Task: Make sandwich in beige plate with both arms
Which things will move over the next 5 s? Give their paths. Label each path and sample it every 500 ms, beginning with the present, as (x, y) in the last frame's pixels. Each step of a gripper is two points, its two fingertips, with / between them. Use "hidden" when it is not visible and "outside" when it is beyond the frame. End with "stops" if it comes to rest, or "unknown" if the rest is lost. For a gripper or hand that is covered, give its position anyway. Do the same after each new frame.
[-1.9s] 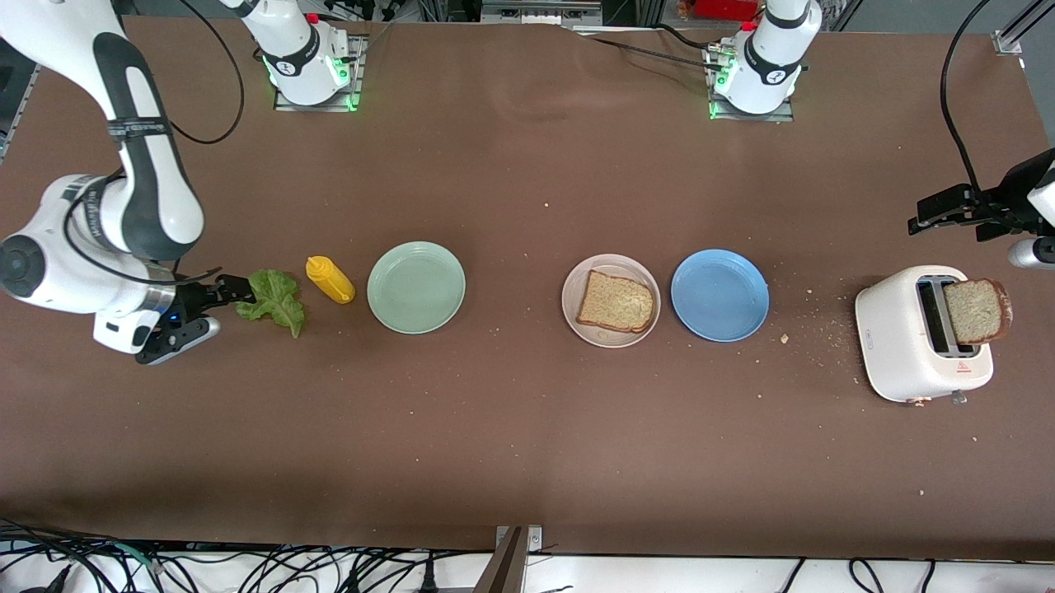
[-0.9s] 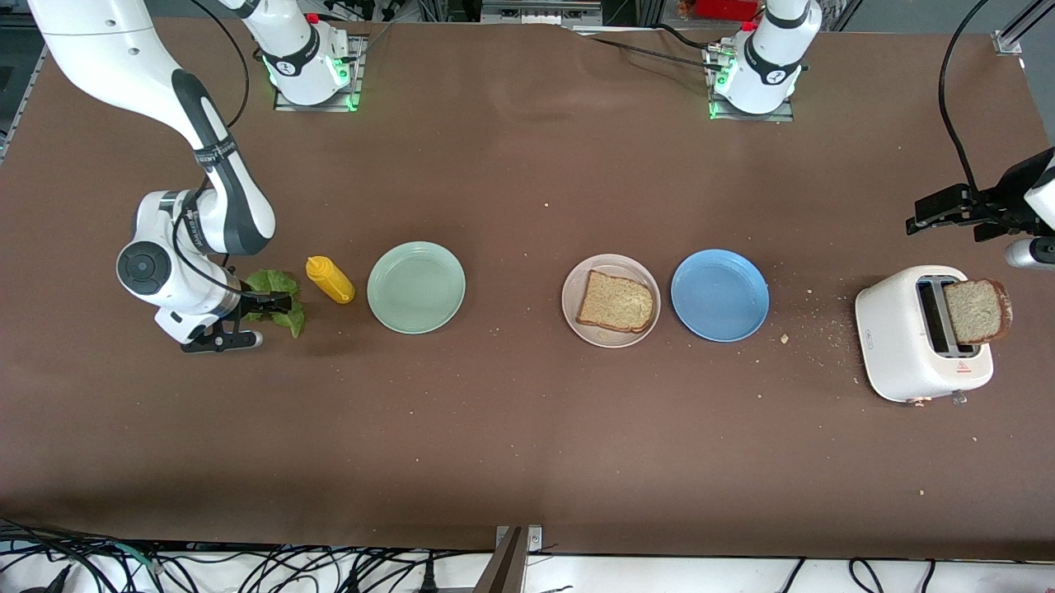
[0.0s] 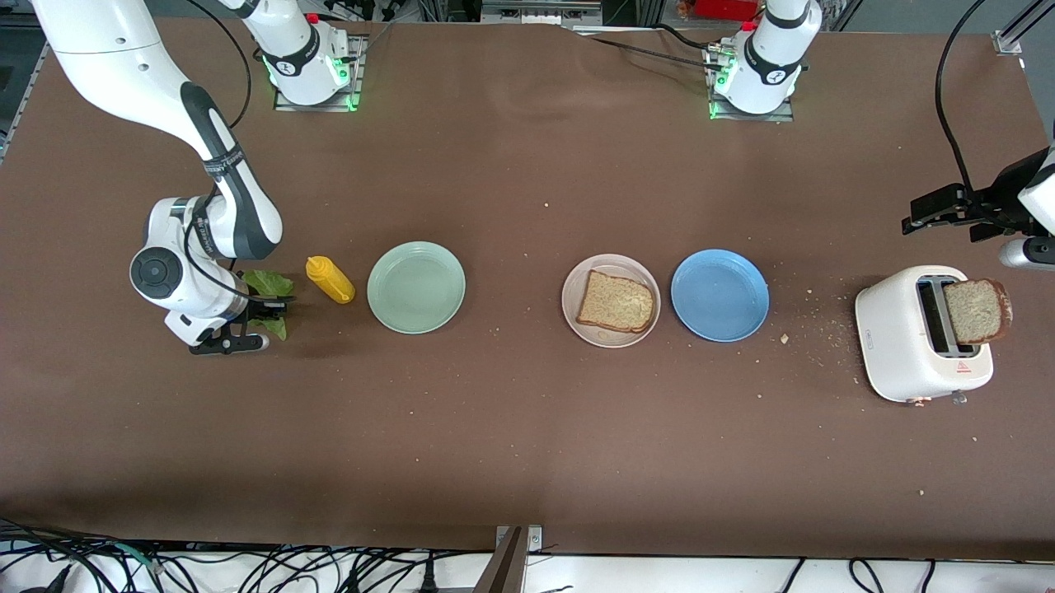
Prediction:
green lettuce leaf: (265, 303) (249, 301) (246, 294) (326, 271) (439, 274) (528, 295) (585, 303) (595, 299) (605, 298) stops
robot's right gripper: (262, 317)/(274, 316) (256, 321)/(259, 321) (239, 305)/(242, 304) (307, 280)/(309, 279) (438, 271)/(440, 270) (545, 297)/(547, 296) (596, 305)/(597, 304) (601, 303)/(604, 302) (586, 308)/(617, 291) (574, 320)/(613, 300) (488, 300)/(533, 286)

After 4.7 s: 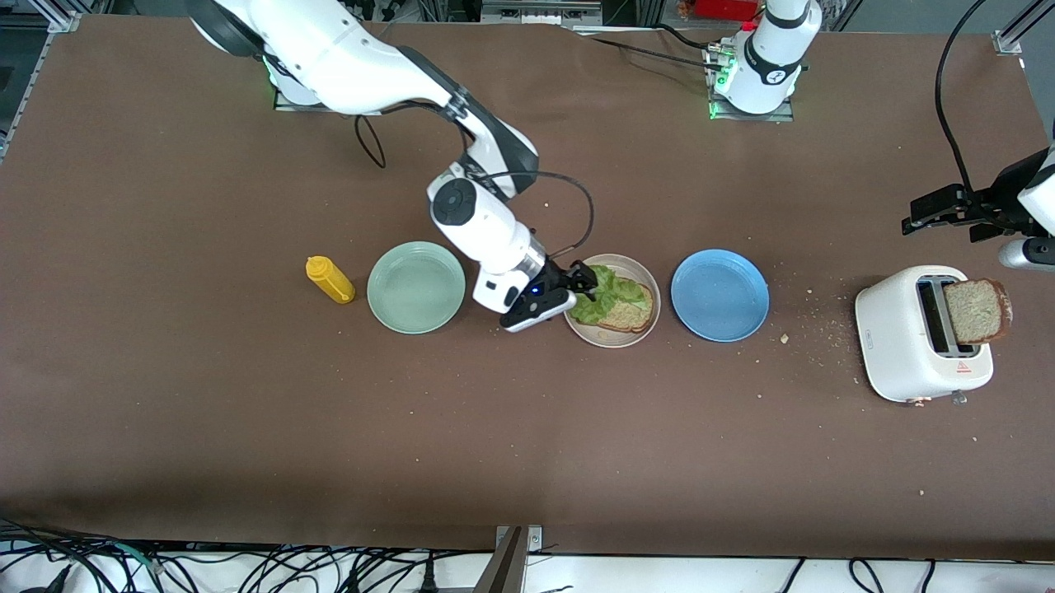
robot's left gripper: (906, 227)/(969, 234) (906, 227)/(969, 234) (906, 227)/(969, 234) (906, 227)/(969, 234) (906, 227)/(969, 234) (951, 245)/(1022, 245) (1011, 299)/outside (1017, 302)/outside (1003, 307)/outside (972, 311)/(1012, 309) (982, 312)/(988, 311)
robot's right gripper: (551, 317)/(592, 299) (450, 294)/(496, 280) (341, 298)/(390, 280) (262, 283)/(315, 267) (210, 258)/(266, 245) (166, 220)/(225, 219) (127, 204)/(188, 207) (103, 201)/(167, 203) (102, 214)/(167, 211) (89, 216)/(155, 213) (86, 216)/(153, 214)

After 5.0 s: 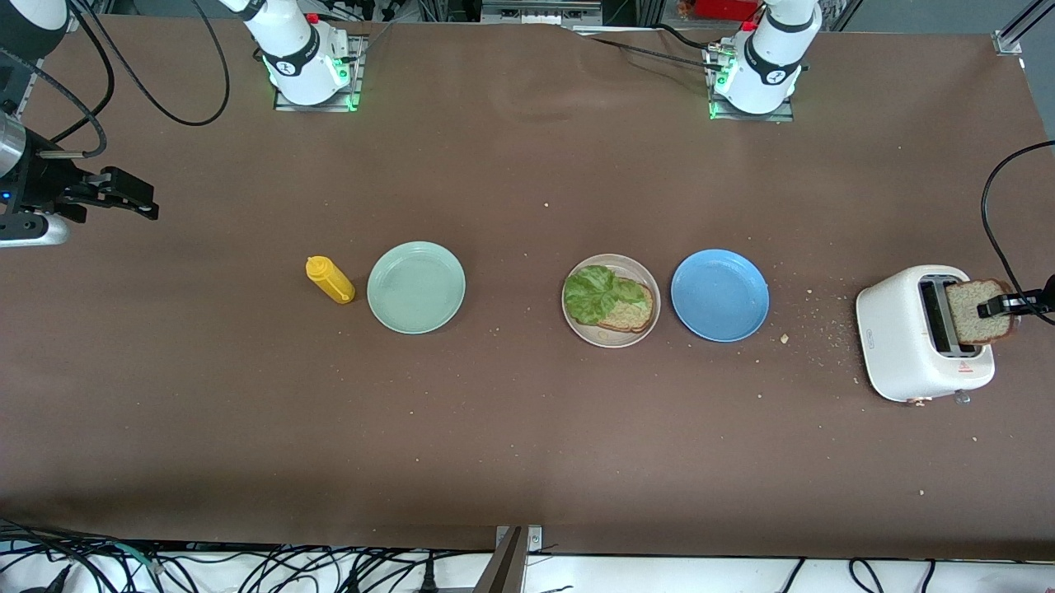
slice of brown bread: (974, 311) (980, 303) (986, 295) (899, 294) (782, 292) (713, 292) (684, 295) (657, 288) (633, 282) (618, 281) (617, 284)
robot's left gripper: (981, 312)/(989, 311) (1014, 297)/(1018, 297) (1009, 291)/(1014, 292) (908, 292)/(913, 293) (787, 289)/(791, 290) (721, 293)/(723, 293) (694, 297)/(696, 297) (669, 298)/(670, 298) (645, 280)/(645, 280) (627, 282)/(627, 283) (627, 283)/(630, 285)

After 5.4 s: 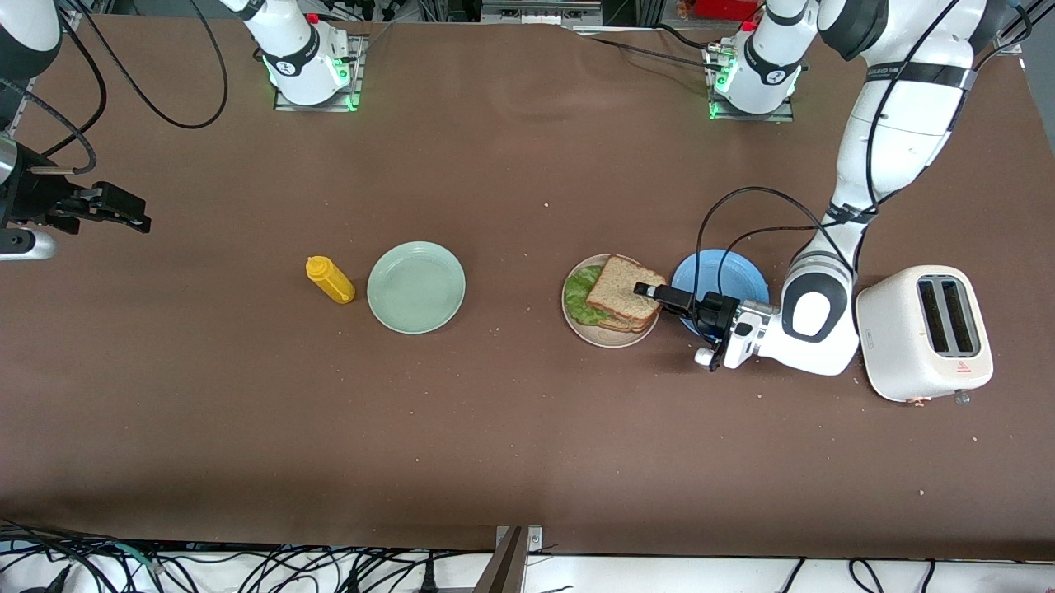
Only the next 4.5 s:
robot's left gripper: (634, 287)/(642, 295) (660, 292)/(677, 310) (704, 307)/(730, 331) (772, 305)/(814, 331) (836, 282)/(896, 300) (853, 232)/(921, 244) (849, 215)/(914, 225) (872, 202)/(939, 210) (881, 196)/(949, 203) (880, 197)/(947, 205)

